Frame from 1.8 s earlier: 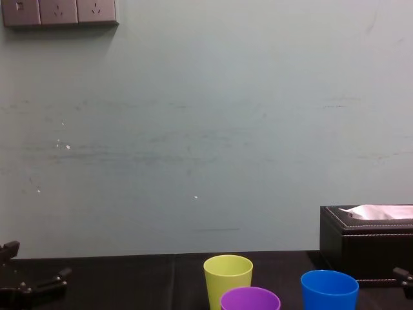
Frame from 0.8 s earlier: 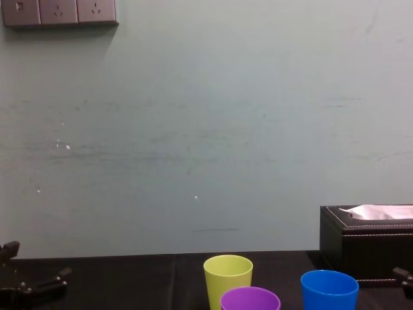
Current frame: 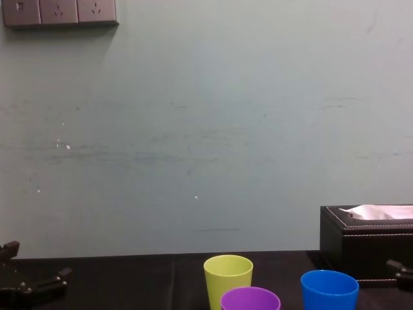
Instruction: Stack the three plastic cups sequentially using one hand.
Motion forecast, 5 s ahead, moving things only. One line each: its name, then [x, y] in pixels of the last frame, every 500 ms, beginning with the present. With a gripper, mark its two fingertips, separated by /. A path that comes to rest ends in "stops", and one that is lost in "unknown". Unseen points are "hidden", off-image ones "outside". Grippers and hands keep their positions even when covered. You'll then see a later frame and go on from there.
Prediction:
blue plastic cup: [328, 304] [328, 304] [328, 304] [328, 304] [328, 304] [328, 304] [328, 304] [328, 304] [328, 304] [329, 303] [330, 293]
right gripper: [390, 266]/[412, 258] [389, 276]/[412, 267] outside outside outside [316, 309]/[363, 307] [309, 309]/[358, 303] [302, 309]/[352, 300] [296, 309]/[347, 297] [299, 309]/[345, 299] [301, 301]/[339, 289]

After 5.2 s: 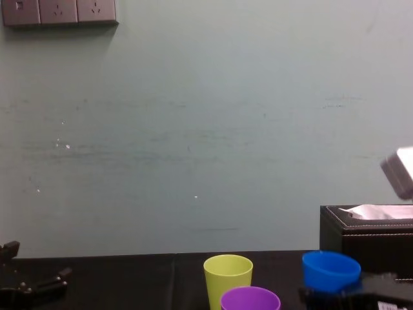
blue plastic cup: [329, 287] [299, 224] [267, 222] [235, 219] [227, 225] [225, 234] [226, 240] [227, 251] [229, 277] [229, 282] [229, 282]
right gripper: [301, 296]/[339, 282] [272, 224]/[305, 215] [241, 223]/[271, 214] [210, 221]/[237, 213] [201, 227]/[228, 219] [200, 237]/[226, 227] [201, 243]/[227, 233] [200, 242]/[230, 231] [198, 241]/[237, 225] [226, 226]/[268, 210] [270, 267]/[316, 246]

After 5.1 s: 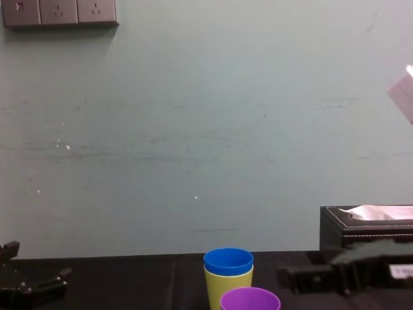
purple plastic cup: [250, 309] [250, 309] [250, 309] [250, 309] [250, 309] [250, 309] [250, 309] [250, 309] [251, 309] [252, 309] [254, 302]
right gripper: [279, 278]/[326, 256] outside outside outside outside outside outside outside outside outside [231, 309]/[255, 304]

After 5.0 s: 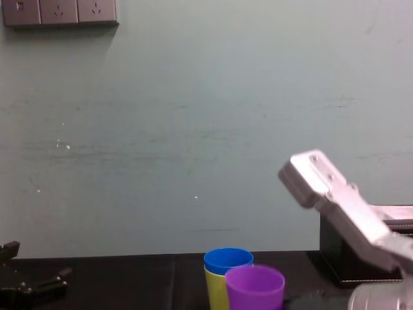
purple plastic cup: [254, 302] [250, 264] [246, 225] [241, 216] [235, 219] [231, 228] [229, 233] [228, 238] [227, 239] [227, 237] [228, 251]
right gripper: [231, 309]/[255, 304] [227, 273]/[250, 266] [223, 237]/[245, 228] [218, 228]/[241, 218] [213, 231]/[235, 221] [210, 241]/[232, 230] [208, 246]/[230, 235] [206, 251]/[228, 240] [205, 252]/[227, 241] [206, 250]/[228, 239] [205, 254]/[231, 240]

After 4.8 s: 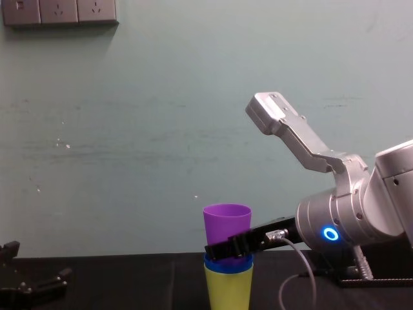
purple plastic cup: [228, 239] [229, 268] [229, 273] stops
right gripper: [206, 253]/[228, 242] [202, 255]/[235, 238] [201, 255]/[237, 237] [210, 227]/[252, 212] [226, 205]/[273, 191] [288, 223]/[343, 210] [317, 253]/[376, 242] [325, 265]/[384, 255] stops

